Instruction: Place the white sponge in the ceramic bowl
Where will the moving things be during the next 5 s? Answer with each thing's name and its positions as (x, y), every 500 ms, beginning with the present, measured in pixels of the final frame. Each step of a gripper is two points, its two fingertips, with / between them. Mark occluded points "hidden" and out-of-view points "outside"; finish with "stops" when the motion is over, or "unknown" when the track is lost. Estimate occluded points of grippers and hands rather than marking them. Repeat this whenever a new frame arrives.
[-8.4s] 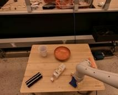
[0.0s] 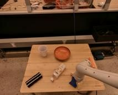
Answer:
robot's right gripper: (78, 89)/(71, 77) (78, 89)/(71, 77) (78, 89)/(71, 77) (78, 89)/(71, 77) (77, 88)/(72, 79) (75, 84)/(74, 82) (75, 84)/(74, 82) (74, 83)/(73, 81) (74, 84)/(72, 79) (74, 82)/(72, 79) (75, 85)/(70, 75)

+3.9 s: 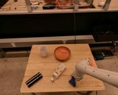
blue and white sponge: (74, 81) (73, 80) (73, 80) (73, 80) (72, 79) (72, 78) (72, 78) (73, 77) (73, 77) stops
robot's right gripper: (75, 84)/(72, 79) (73, 82)/(72, 80) (75, 84)/(70, 76) (76, 86)/(70, 74) (74, 83)/(71, 76) (73, 79)/(72, 78) (73, 79)/(72, 77) (74, 82)/(71, 73) (76, 83)/(70, 71) (74, 80)/(71, 73) (74, 80)/(71, 73)

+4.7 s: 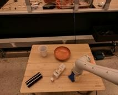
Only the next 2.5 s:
robot's right gripper: (74, 79)/(72, 74) (75, 80)/(71, 72) (74, 77)/(72, 74) stops

